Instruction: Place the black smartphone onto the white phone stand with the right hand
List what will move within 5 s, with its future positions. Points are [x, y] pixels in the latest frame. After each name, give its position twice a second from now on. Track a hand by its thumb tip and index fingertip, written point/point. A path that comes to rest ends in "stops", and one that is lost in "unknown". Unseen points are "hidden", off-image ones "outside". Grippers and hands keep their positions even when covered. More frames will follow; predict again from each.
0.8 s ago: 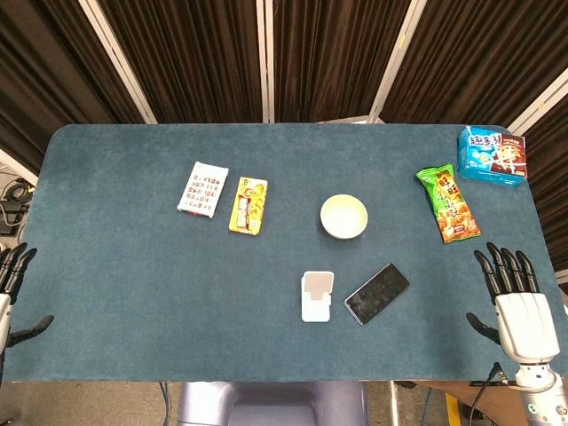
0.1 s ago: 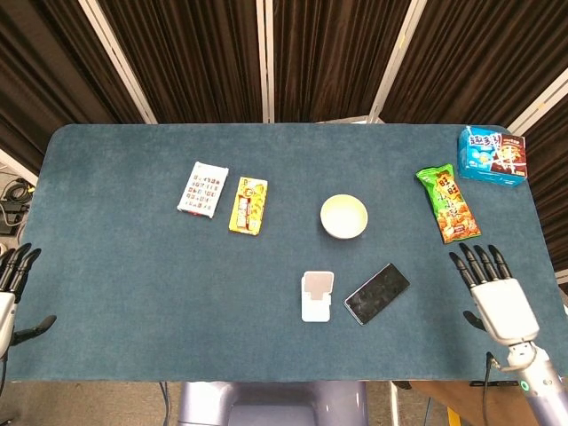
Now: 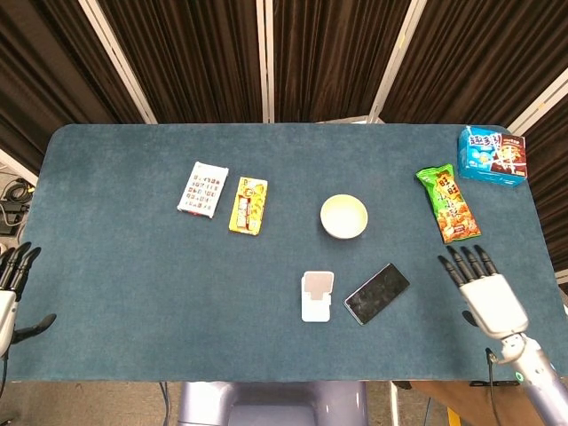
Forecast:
black smartphone: [376, 294] [376, 294] [376, 294] [376, 294] [376, 294] [379, 290] [388, 281] [372, 267] [334, 274] [322, 276] [319, 277]
left robot hand: [56, 314]/[41, 248] [54, 306]/[39, 240] [54, 304]/[40, 238] [55, 304]/[41, 238] [56, 304]/[42, 239] [57, 305]/[44, 239] [55, 306]/[40, 240] [53, 305]/[37, 239] stops
right robot hand: [462, 312]/[438, 256] [423, 307]/[379, 273] [391, 299]/[359, 280] [387, 301]/[356, 281] [383, 301]/[355, 282] [391, 298]/[362, 285] [405, 286]/[368, 281] [391, 266]/[349, 271] [352, 267]/[312, 270] [340, 266]/[300, 269] [337, 266]/[297, 270]

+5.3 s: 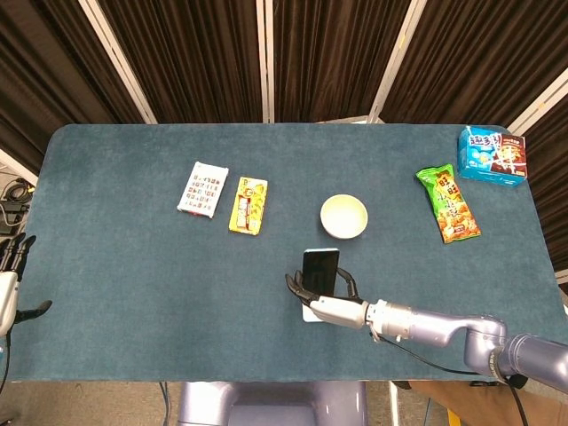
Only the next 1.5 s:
right robot hand: [337, 269]/[297, 272] [339, 270]/[292, 278] [346, 272]/[287, 284] [352, 271]/[294, 280]

